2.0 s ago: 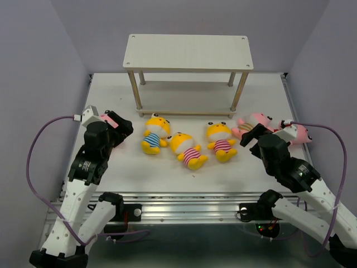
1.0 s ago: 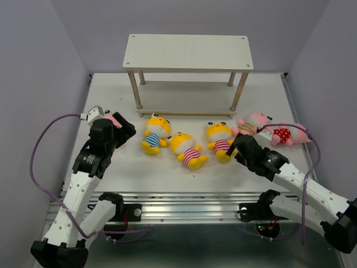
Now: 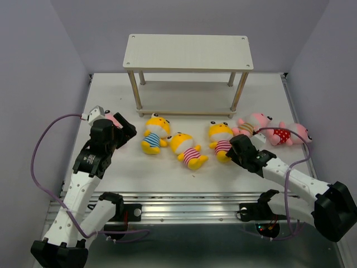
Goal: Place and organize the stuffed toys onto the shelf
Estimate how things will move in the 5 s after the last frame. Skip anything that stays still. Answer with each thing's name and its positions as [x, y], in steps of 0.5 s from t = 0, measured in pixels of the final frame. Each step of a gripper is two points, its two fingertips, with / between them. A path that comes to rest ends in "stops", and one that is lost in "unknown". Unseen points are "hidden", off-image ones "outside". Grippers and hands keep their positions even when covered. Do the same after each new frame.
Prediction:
yellow toy with red stripes: [222, 141] [222, 138] [220, 129] [218, 113] [218, 101] [216, 98] [216, 96] stops
robot's right gripper: [229, 152]/[238, 158] [233, 152]/[233, 152] [229, 131]/[229, 131] [228, 112]/[228, 112] [224, 104]/[224, 104] [223, 104]/[223, 104] [224, 104]/[224, 104] [224, 103]/[224, 103] [223, 102]/[224, 104] [222, 99]/[227, 105] [217, 99]/[231, 110]

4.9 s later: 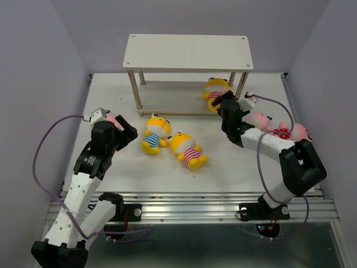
yellow toy with red stripes: [187, 150] [187, 150] [187, 150] [187, 150] [186, 150] [188, 135] [188, 114] [187, 103] [187, 97] [188, 95] [189, 94]
robot's left gripper: [119, 139]/[135, 129] [125, 146]/[140, 136] stops
robot's right gripper: [219, 97]/[231, 108] [202, 129]/[218, 129] [202, 159]/[215, 156] [200, 159]/[206, 158] [200, 159]/[200, 159] [200, 139]/[200, 139] [195, 120]/[195, 120] [194, 111]/[194, 111] [194, 106]/[194, 106] [195, 105]/[195, 105] [195, 104]/[196, 104]

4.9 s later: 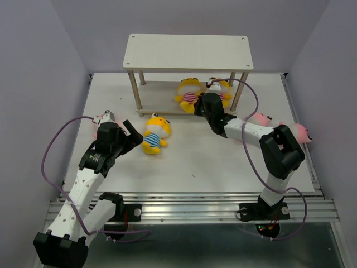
yellow toy with blue stripes: [156, 134] [156, 134] [156, 134] [156, 134] [156, 134] [155, 133] [148, 132] [144, 127] [150, 116] [156, 109] [159, 106]
robot's left gripper: [126, 146]/[142, 136] [126, 146]/[142, 136] [127, 146]/[142, 137] [134, 152]/[150, 143] [136, 151]/[152, 143] [143, 146]/[147, 144] [145, 137]/[145, 137] [145, 126]/[145, 126] [150, 112]/[150, 112] [156, 108]/[156, 108] [161, 102]/[161, 102]
robot's right gripper: [195, 104]/[196, 104] [192, 103]/[198, 104] [190, 102]/[205, 104] [199, 123]/[215, 125] [215, 134]/[232, 137] [216, 135]/[234, 138] [217, 135]/[235, 138] [219, 133]/[237, 136] [221, 132]/[239, 135] [223, 132]/[241, 134] [224, 131]/[243, 134]

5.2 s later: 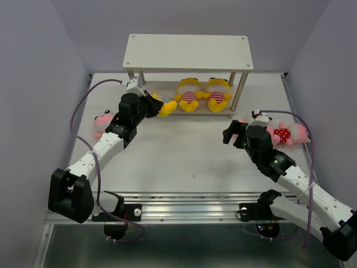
yellow toy with blue stripes: [160, 104] [160, 98] [162, 96] [163, 94] stops
robot's left gripper: [162, 102]/[162, 102] [158, 101]/[158, 101] [160, 104]/[160, 104] [159, 104]/[159, 104] [160, 102]/[160, 102] [159, 101]/[160, 101] [155, 104]/[162, 100] [152, 101]/[164, 95] [132, 112]/[146, 103] [125, 137]/[139, 128] [126, 139]/[141, 129]
robot's right gripper: [224, 131]/[243, 134] [224, 131]/[243, 133] [224, 131]/[243, 133] [224, 131]/[243, 133] [224, 131]/[243, 133] [225, 130]/[244, 132] [226, 129]/[245, 131] [226, 129]/[245, 131] [231, 128]/[250, 133] [239, 135]/[257, 144] [238, 129]/[253, 137]

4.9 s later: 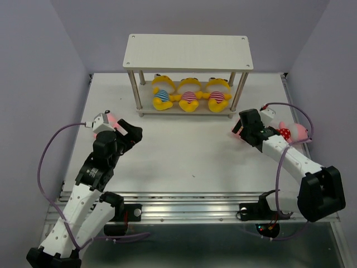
pink toy with orange stripes: [252, 126] [252, 126] [252, 126] [250, 127] [232, 120] [211, 104] [209, 53] [229, 45] [223, 47] [224, 47] [226, 46]
robot's right gripper: [239, 130]/[255, 139] [239, 128]/[252, 136] [243, 130]/[250, 135] [248, 135]/[248, 135] [239, 130]/[239, 130] [227, 114]/[227, 114] [219, 61]/[219, 61] [237, 51]/[237, 51] [233, 57]/[233, 57] [235, 57]/[235, 57] [234, 56]/[240, 56]

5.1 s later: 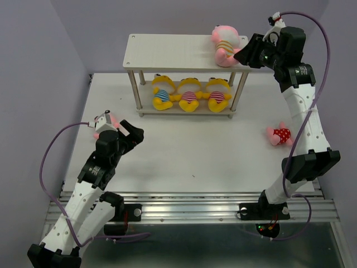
pink toy in red polka dots: [290, 135] [290, 135] [290, 135] [290, 135] [290, 135] [290, 135] [289, 136] [287, 136] [228, 126] [180, 98] [173, 55]
robot's right gripper: [234, 55]/[241, 56] [234, 52]/[252, 54] [262, 74]/[282, 84] [268, 128]/[285, 141] [272, 131]/[286, 145] [272, 135]/[283, 147] [274, 143]/[279, 148] [276, 144]/[276, 144] [229, 140]/[229, 140] [190, 116]/[190, 116] [183, 78]/[183, 78]

